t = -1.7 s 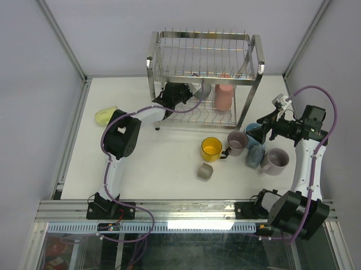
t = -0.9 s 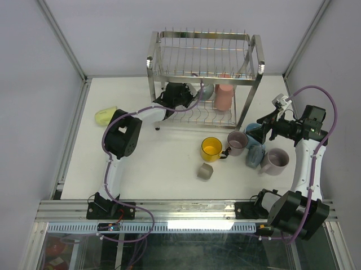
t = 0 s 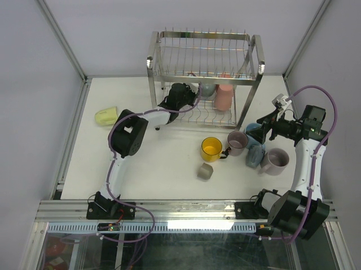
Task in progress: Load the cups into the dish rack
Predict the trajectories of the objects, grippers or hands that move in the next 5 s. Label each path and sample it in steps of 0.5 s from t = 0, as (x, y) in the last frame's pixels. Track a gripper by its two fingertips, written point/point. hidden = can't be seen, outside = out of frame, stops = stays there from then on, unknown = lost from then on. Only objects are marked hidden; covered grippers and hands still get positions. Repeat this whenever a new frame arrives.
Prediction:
robot's left gripper: (197, 92)/(199, 94) (199, 90)/(200, 91) (200, 91)/(203, 93) (206, 94)/(210, 97) (212, 93)/(216, 97) (205, 95)/(211, 99) (205, 94)/(206, 95) (207, 93)/(208, 93) (212, 92)/(213, 93) (204, 96)/(208, 98) (200, 105)/(205, 108)

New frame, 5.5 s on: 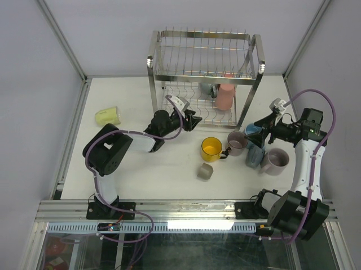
yellow mug with black handle: (212, 149) (212, 149) (212, 149) (212, 149) (212, 150) (212, 150) (205, 145) (204, 139) (205, 131) (209, 117) (210, 112)
robot's left gripper: (197, 113)/(202, 118) (185, 119)/(194, 131) (170, 129)/(181, 141) (158, 131)/(171, 138) (153, 135)/(167, 142) (154, 136)/(168, 143) (156, 136)/(168, 142) (162, 136)/(171, 145) (172, 136)/(175, 146) (194, 137)/(194, 144) (206, 138)/(204, 145)
robot's right gripper: (245, 136)/(254, 123) (240, 145)/(247, 127) (228, 155)/(227, 134) (214, 149)/(207, 133) (209, 144)/(203, 136) (206, 142)/(205, 142) (200, 135)/(200, 135) (199, 129)/(199, 129) (208, 119)/(208, 118) (216, 103)/(216, 102) (214, 100)/(214, 100)

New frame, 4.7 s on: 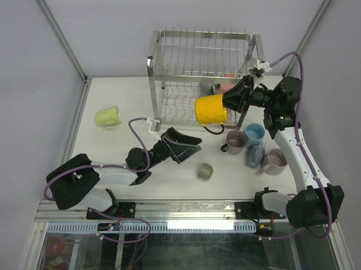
yellow mug with black handle: (211, 110) (210, 114) (210, 118) (211, 119) (211, 119) (205, 123) (196, 124) (187, 123) (193, 120) (203, 116) (212, 113)
robot's left gripper: (202, 139)/(201, 146) (214, 134)/(213, 139) (221, 133)/(221, 135) (222, 132)/(222, 133) (223, 132)/(222, 132) (215, 136)/(215, 136) (202, 139)/(203, 140) (194, 134)/(195, 135) (190, 133)/(192, 133) (199, 130)/(200, 132) (203, 121)/(204, 122)
robot's right gripper: (214, 99)/(214, 99) (214, 101)/(214, 101) (214, 106)/(214, 105) (215, 107)/(215, 107) (215, 107)/(216, 105) (216, 115)/(218, 101) (219, 115)/(220, 100) (221, 109)/(223, 95) (225, 126)/(229, 112) (231, 133)/(238, 122) (239, 126)/(249, 117)

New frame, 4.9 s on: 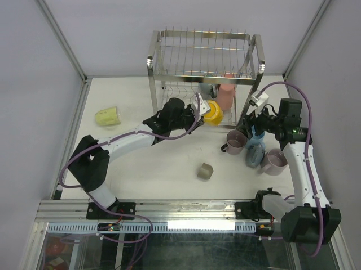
yellow mug with black handle: (212, 113) (213, 112) (215, 110) (217, 108) (222, 109) (225, 110) stops
robot's left gripper: (203, 121)/(204, 123) (204, 119)/(204, 121) (206, 113)/(206, 114) (209, 112)/(209, 114) (212, 114)/(213, 116) (217, 116)/(217, 117) (217, 116)/(218, 117) (217, 116)/(217, 118) (216, 114)/(218, 119) (213, 106)/(218, 117) (206, 109)/(212, 124)

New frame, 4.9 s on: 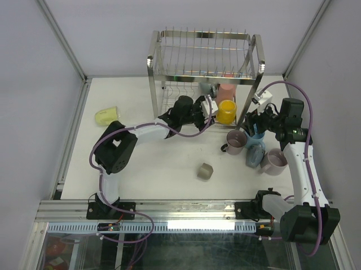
robot's left gripper: (208, 109)/(214, 123) (199, 112)/(207, 127) (177, 125)/(188, 141) (165, 137)/(176, 151) (165, 139)/(175, 151) (170, 138)/(179, 147) (176, 140)/(181, 147) (173, 139)/(180, 145) (171, 136)/(180, 143) stops
robot's right gripper: (241, 125)/(252, 116) (237, 128)/(246, 119) (232, 137)/(238, 125) (231, 139)/(235, 125) (230, 143)/(233, 127) (230, 144)/(233, 128) (232, 140)/(236, 126) (236, 138)/(243, 126) (236, 155)/(234, 137) (240, 156)/(236, 143) (239, 153)/(237, 147)

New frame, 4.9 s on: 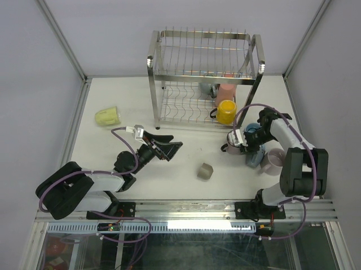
mauve mug with black handle: (236, 142) (233, 145) (230, 142) (222, 140) (214, 144) (212, 146) (205, 145) (198, 145) (193, 145) (194, 146) (197, 146)
robot's left gripper: (173, 136)/(182, 142) (174, 137)/(182, 143) (175, 138)/(181, 145) (178, 139)/(184, 148) (191, 136)/(198, 153) (202, 140)/(206, 152) (205, 144)/(205, 146) (191, 142)/(192, 144) (188, 145)/(188, 147) (190, 147)/(190, 149) (194, 145)/(194, 148)
robot's right gripper: (240, 154)/(237, 146) (236, 152)/(236, 152) (232, 153)/(232, 152) (226, 149)/(226, 148) (217, 152)/(217, 151) (214, 154)/(214, 153) (214, 155)/(213, 153) (216, 157)/(213, 143) (214, 142)/(215, 130) (210, 141)/(213, 133) (206, 146)/(207, 140)

